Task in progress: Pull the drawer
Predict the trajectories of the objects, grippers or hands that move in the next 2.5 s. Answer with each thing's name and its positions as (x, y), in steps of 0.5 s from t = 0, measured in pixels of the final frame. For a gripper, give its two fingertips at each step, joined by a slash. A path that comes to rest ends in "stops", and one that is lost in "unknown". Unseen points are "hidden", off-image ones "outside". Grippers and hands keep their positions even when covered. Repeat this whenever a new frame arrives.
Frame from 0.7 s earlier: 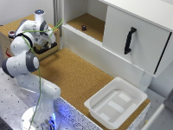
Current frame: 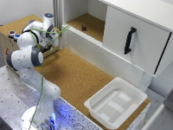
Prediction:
wooden drawer with black handle: (44, 47) (45, 49) (46, 50) (48, 51) (50, 52) (51, 54)
gripper: (52, 47)/(45, 42) (53, 49)/(47, 44) (53, 50)/(47, 44) (54, 51)/(48, 45) (55, 53)/(49, 46) (54, 51)/(51, 48)

